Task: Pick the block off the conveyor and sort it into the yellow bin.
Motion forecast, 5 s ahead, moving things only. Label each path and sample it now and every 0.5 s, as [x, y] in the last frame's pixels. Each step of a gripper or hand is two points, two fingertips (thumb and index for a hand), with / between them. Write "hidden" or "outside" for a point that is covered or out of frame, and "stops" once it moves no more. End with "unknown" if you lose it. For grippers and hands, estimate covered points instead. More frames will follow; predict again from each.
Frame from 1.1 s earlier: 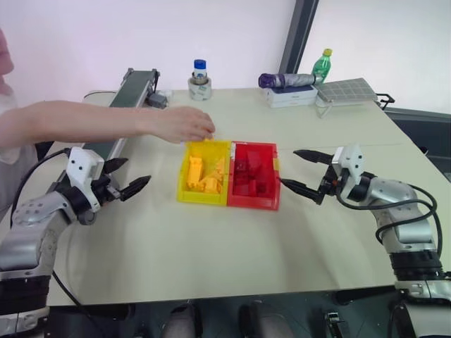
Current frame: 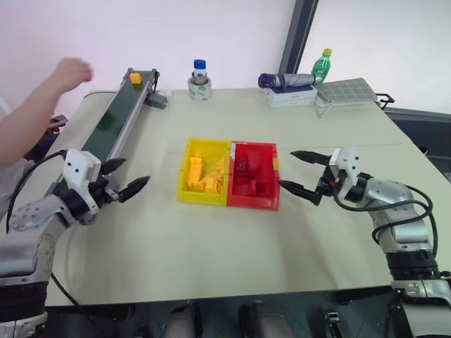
yellow toy block: [136, 78] [132, 85] [130, 92] [123, 102] [116, 111] [113, 120] [103, 132] [96, 146] [103, 140] [192, 139] [201, 153]
left gripper: [126, 159]/[150, 177] [102, 166]/[130, 180] [48, 178]/[84, 183] [39, 177]/[77, 181] [39, 173]/[76, 176] [47, 159]/[84, 164] [73, 130]/[106, 134] [83, 144]/[116, 144] [97, 132]/[111, 133] [193, 131]/[205, 136] [190, 134]/[208, 142]
right gripper: [290, 153]/[277, 181] [286, 151]/[273, 180] [283, 151]/[270, 179] [283, 155]/[272, 183] [281, 154]/[270, 182] [277, 152]/[267, 182] [278, 151]/[266, 179] [278, 151]/[266, 181] [278, 151]/[266, 180] [280, 152]/[268, 181] [283, 152]/[270, 181]
hand on the right: [86, 77]/[92, 73] [46, 151]/[44, 159] [40, 164]/[37, 172] [37, 165]/[34, 173] [38, 165]/[35, 173] outside outside [37, 165]/[34, 173] [40, 164]/[37, 172] [38, 165]/[35, 172] [37, 166]/[34, 173]
hand on the left: [54, 118]/[66, 123] [51, 110]/[62, 120] [49, 111]/[58, 122] [34, 115]/[54, 124] [45, 112]/[54, 124] [49, 111]/[56, 123] [42, 111]/[51, 123] [45, 111]/[54, 123] [49, 111]/[56, 123] [46, 112]/[55, 124] [45, 113]/[54, 124]

